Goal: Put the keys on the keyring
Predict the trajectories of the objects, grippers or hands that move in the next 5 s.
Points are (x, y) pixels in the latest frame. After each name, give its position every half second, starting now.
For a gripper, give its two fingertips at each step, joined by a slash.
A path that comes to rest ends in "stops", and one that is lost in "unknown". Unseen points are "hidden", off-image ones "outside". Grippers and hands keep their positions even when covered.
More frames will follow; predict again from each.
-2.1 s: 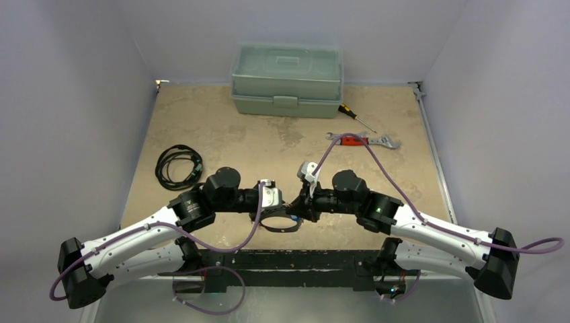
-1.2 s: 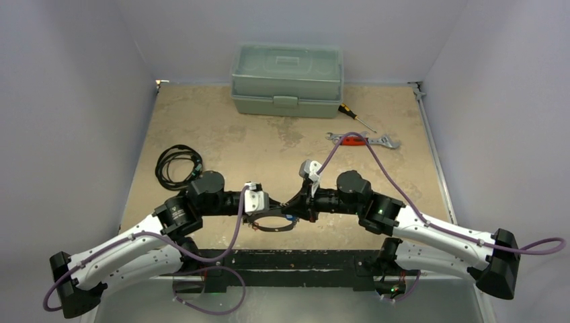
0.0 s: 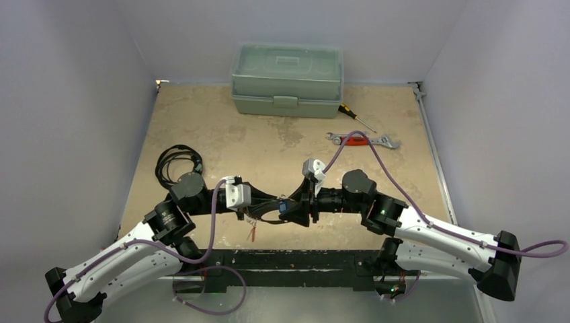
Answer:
large flat metal keyring: (270, 212) (273, 211) (274, 211) (274, 216) (273, 227) (298, 224) (299, 216) (299, 207) stops
blue-headed key: (282, 206) (280, 206) (283, 204) (285, 206) (286, 217) (287, 261) stops
key with red tag: (252, 233) (256, 225) (262, 223) (254, 227) (249, 236) (275, 235) (279, 229) (279, 223) stops
robot's left gripper: (278, 198)/(278, 199) (277, 200)/(277, 201) (279, 194)/(279, 196) (279, 199)/(279, 200) (278, 203)/(278, 204) (278, 195)/(278, 197) (264, 177)/(277, 190) (262, 184)/(277, 190) (268, 167)/(281, 179) (273, 182)/(276, 196) (276, 183)/(277, 194)
robot's right gripper: (279, 215)/(281, 204) (293, 206)/(299, 185) (285, 202)/(291, 184) (279, 203)/(281, 199) (281, 203)/(282, 203) (283, 207)/(283, 207) (293, 202)/(307, 196) (307, 199)/(323, 198) (305, 188)/(318, 186) (303, 186)/(318, 183) (307, 188)/(322, 184)

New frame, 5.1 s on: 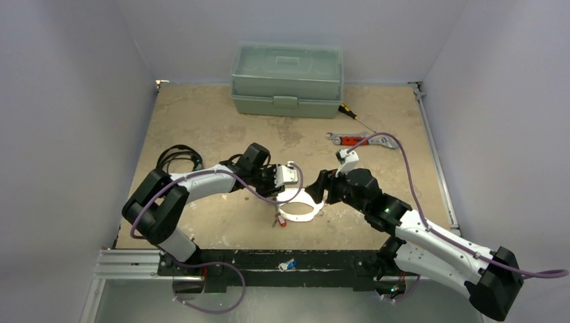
robot's left gripper: (276, 185)/(277, 194) (277, 182)/(278, 194) (279, 181)/(280, 193) (280, 186)/(281, 195) (281, 185)/(282, 194) (280, 176)/(282, 187) (283, 183)/(282, 191) (284, 184)/(283, 193) (292, 171)/(289, 182) (287, 181)/(283, 191) (284, 179)/(280, 188)

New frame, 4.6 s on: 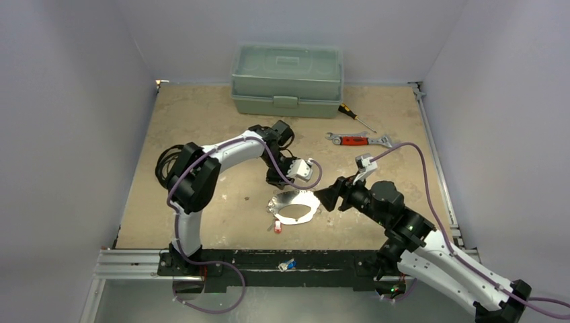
large flat metal keyring: (295, 208) (295, 208) (295, 208) (295, 207) (294, 205) (289, 191) (289, 194) (290, 200) (290, 205) (293, 207) (295, 210)
key with red tag: (276, 226) (276, 226) (276, 226) (278, 224) (278, 221) (271, 204) (276, 211) (281, 220) (286, 229) (298, 227) (306, 229)
robot's left gripper: (287, 180)/(283, 189) (283, 179)/(279, 188) (279, 190)/(275, 198) (278, 194)/(278, 196) (281, 190)/(280, 191) (292, 178)/(292, 179) (287, 182)/(287, 183) (290, 192)/(290, 194) (289, 195)/(289, 197) (291, 196)/(291, 197) (294, 197)/(294, 198)
robot's right gripper: (314, 192)/(329, 186) (314, 194)/(329, 188) (313, 195)/(329, 188) (314, 195)/(329, 188) (315, 194)/(330, 187) (318, 188)/(331, 178) (316, 195)/(324, 177) (304, 194)/(311, 176) (300, 202)/(302, 187) (295, 205)/(295, 196) (292, 203)/(292, 196)

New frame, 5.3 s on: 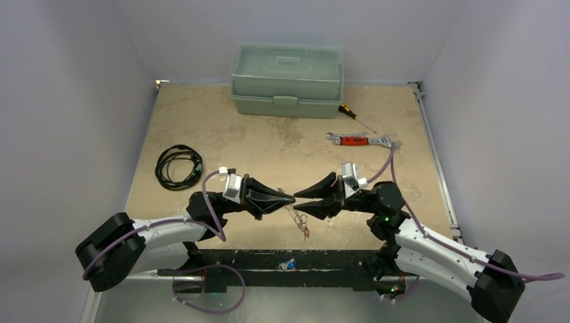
large flat metal keyring: (294, 211) (288, 217) (288, 216) (291, 213) (291, 210) (291, 204) (302, 186) (327, 172) (332, 173) stops
key with red tag: (305, 232) (294, 238) (292, 237) (294, 235) (291, 233) (291, 226) (294, 204) (313, 185) (316, 182) (318, 184) (318, 186)
robot's left gripper: (294, 197)/(294, 198) (293, 197)/(293, 198) (294, 196)/(294, 197) (296, 196)/(296, 197) (296, 183)/(296, 208) (270, 142)/(284, 173) (251, 168)/(273, 177) (263, 225)/(276, 228) (279, 253)/(290, 254) (276, 258)/(283, 259) (281, 260)/(282, 260)
robot's right gripper: (294, 206)/(294, 195) (296, 206)/(296, 197) (293, 203)/(293, 195) (292, 200)/(292, 197) (292, 198)/(292, 198) (293, 197)/(293, 197) (305, 167)/(305, 167) (336, 160)/(336, 160) stops

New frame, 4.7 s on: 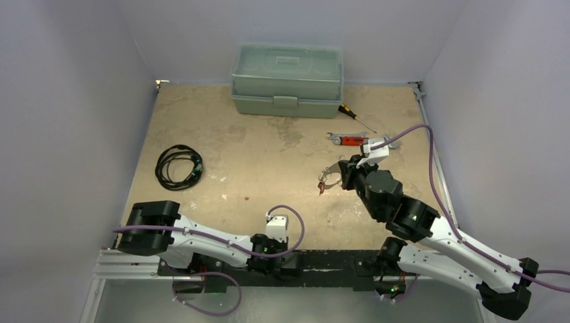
large flat metal keyring: (334, 175) (332, 174) (315, 181) (307, 193) (293, 213) (280, 231) (278, 240) (275, 249) stops
blue-headed key: hidden hidden hidden hidden (264, 206) (267, 222) (268, 229) (268, 236) (270, 241) stops
key with red tag: (322, 188) (316, 183) (304, 195) (303, 214) (292, 233) (290, 259) (289, 264) (287, 268) stops
robot's left gripper: (278, 260)/(284, 261) (280, 259)/(281, 259) (283, 232)/(284, 232) (278, 206)/(279, 207) (266, 205)/(267, 206) (268, 222)/(268, 224) (267, 231)/(267, 233) (270, 237)/(270, 239) (272, 243)/(272, 244) stops
robot's right gripper: (341, 160)/(341, 160) (340, 162)/(340, 162) (324, 168)/(324, 168) (307, 183)/(307, 183) (292, 199)/(292, 199) (285, 224)/(285, 224) (278, 236)/(278, 236) (272, 240)/(272, 240) stops

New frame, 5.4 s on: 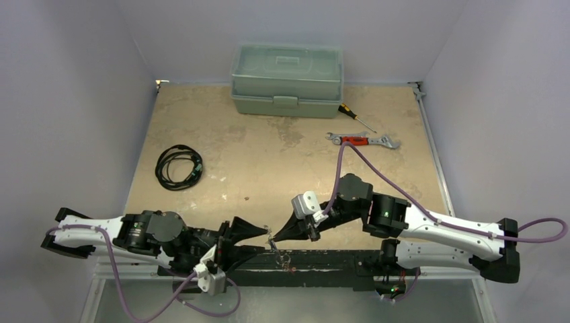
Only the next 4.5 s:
large flat metal keyring: (276, 247) (279, 233) (284, 218) (286, 215) (286, 203) (290, 200) (293, 199) (290, 209) stops
blue-headed key: (272, 244) (278, 228) (283, 213) (286, 208) (287, 196) (289, 196) (290, 197) (289, 208) (289, 207) (290, 204)
key with red tag: (289, 269) (283, 255) (280, 244) (283, 238) (281, 225) (286, 224) (291, 224) (293, 235) (290, 238) (287, 234)
robot's left gripper: (269, 233)/(266, 250) (268, 209)/(271, 245) (255, 186)/(271, 222) (264, 183)/(281, 220) (272, 165)/(289, 196) (264, 139)/(286, 163) (275, 165)/(282, 184) (285, 190)/(284, 207) (290, 199)/(289, 204) (290, 200)/(290, 202)
robot's right gripper: (273, 239)/(273, 239) (278, 226)/(278, 226) (287, 209)/(287, 209) (289, 207)/(289, 207) (292, 188)/(292, 188) (293, 188)/(293, 188) (294, 201)/(294, 201) stops

